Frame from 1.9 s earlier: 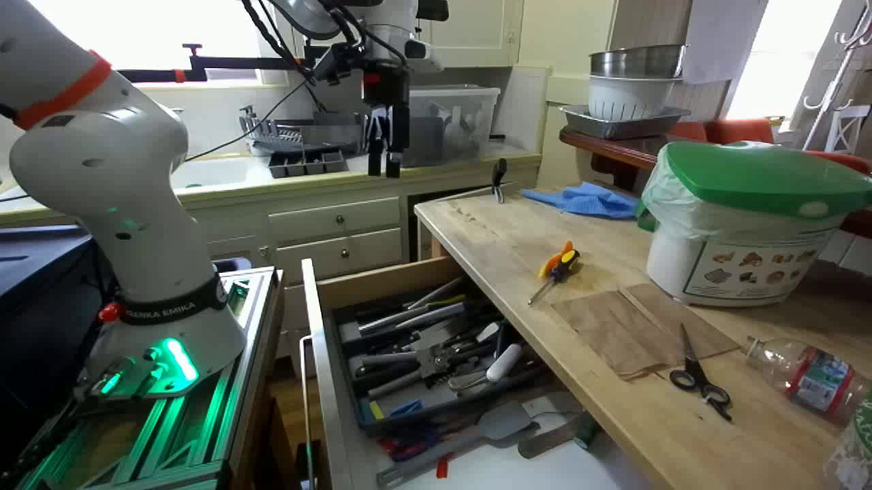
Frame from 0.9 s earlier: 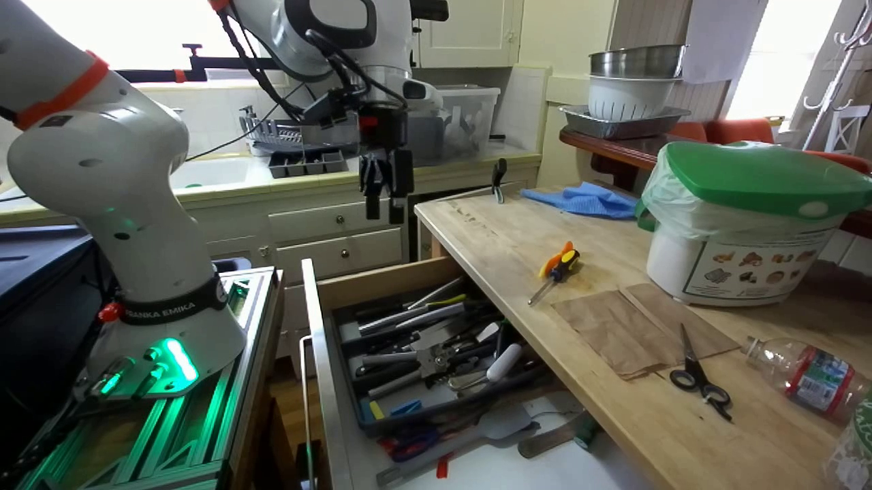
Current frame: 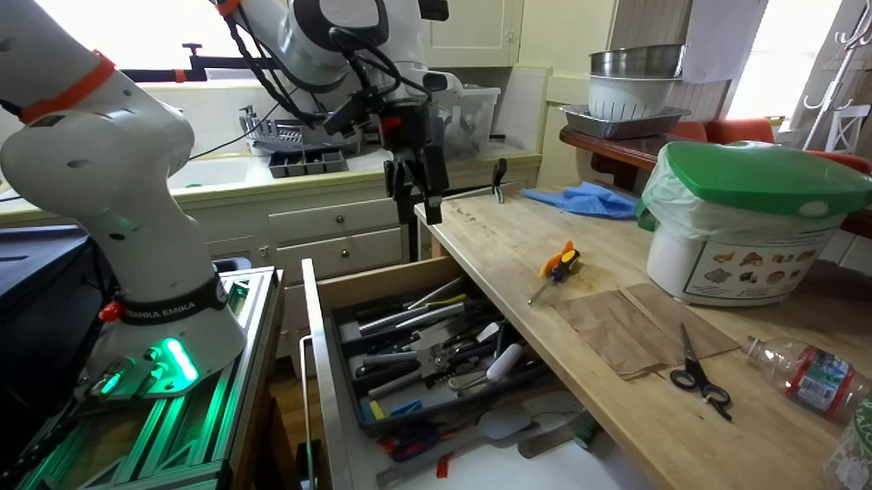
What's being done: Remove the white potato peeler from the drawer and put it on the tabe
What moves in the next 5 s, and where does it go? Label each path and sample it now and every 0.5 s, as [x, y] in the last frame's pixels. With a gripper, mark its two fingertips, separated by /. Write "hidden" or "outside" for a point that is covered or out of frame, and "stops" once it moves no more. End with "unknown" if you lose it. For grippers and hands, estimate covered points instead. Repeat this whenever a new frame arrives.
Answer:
gripper: [435, 224]/[408, 224] [493, 264]/[460, 253] [490, 270]/[456, 255] [488, 265]/[454, 248] [492, 277]/[458, 259] [495, 300]/[455, 280] [488, 333]/[447, 308] [486, 338]/[447, 312] [491, 335]/[450, 311] [486, 338]/[445, 315] [490, 345]/[449, 320]

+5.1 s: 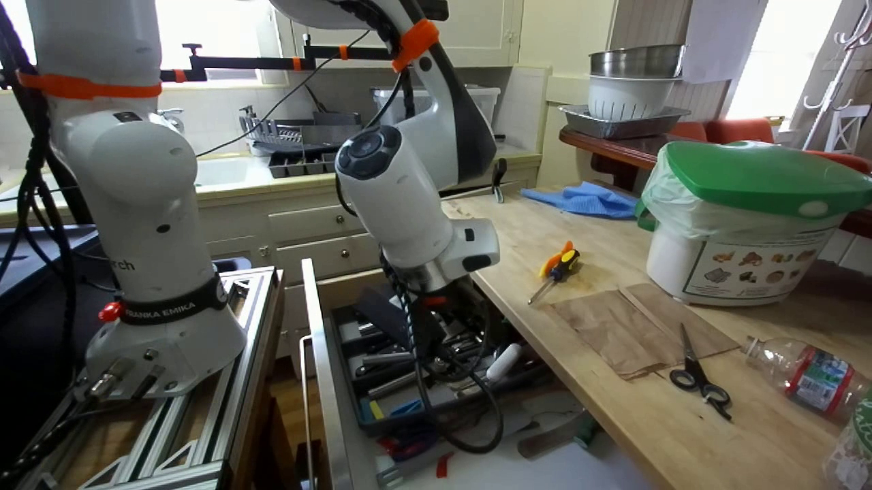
white potato peeler: [503, 363] [503, 363] [503, 363] [503, 363] [503, 363] [503, 363] [503, 363] [503, 363] [503, 363] [503, 363] [482, 357]
gripper: [491, 346]/[451, 322] [496, 372]/[456, 347] [499, 370]/[460, 344] [508, 368]/[466, 346] [513, 370]/[469, 352] [516, 374]/[472, 357] [521, 367]/[478, 353] [508, 368]/[483, 359] [506, 373]/[479, 363] [504, 370]/[488, 365] [484, 357]/[468, 351]

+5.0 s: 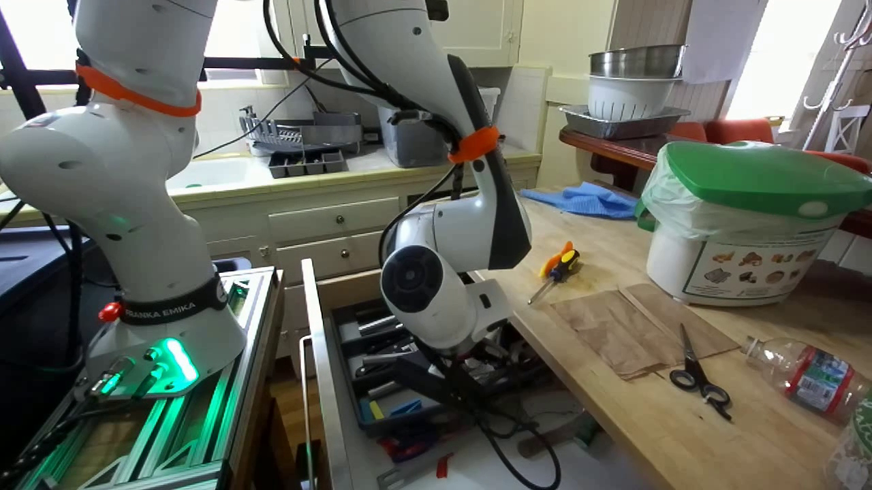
white potato peeler: [482, 357] hidden hidden [437, 255] [473, 203] hidden hidden hidden hidden hidden hidden
gripper: [484, 357]/[468, 351] [420, 355]/[404, 349] [424, 367]/[405, 362] [457, 306]/[435, 305] [480, 193]/[457, 194] [552, 190]/[530, 190] [575, 224]/[555, 222] [570, 236]/[551, 233] [570, 262]/[551, 259] [578, 275]/[560, 271] [589, 280]/[571, 276]

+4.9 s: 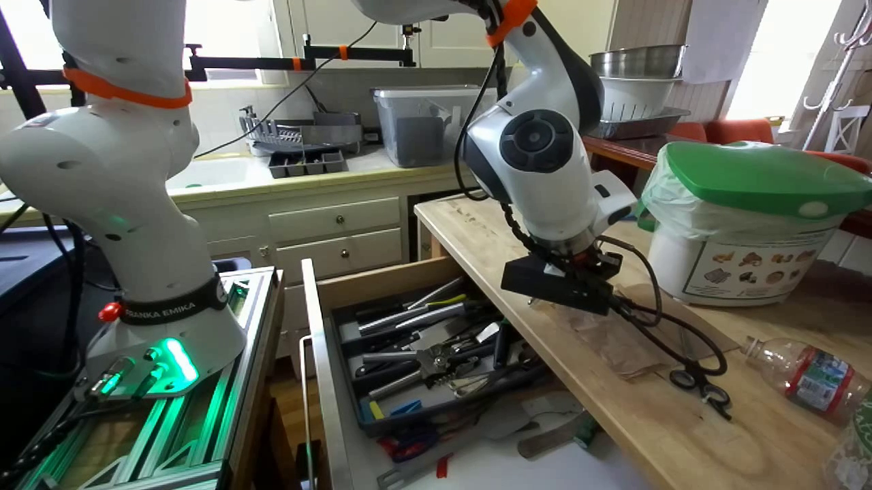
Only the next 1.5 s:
gripper: [588, 280]/[569, 276] [589, 282]/[571, 277] [607, 276]/[564, 267] [603, 192]/[551, 183]

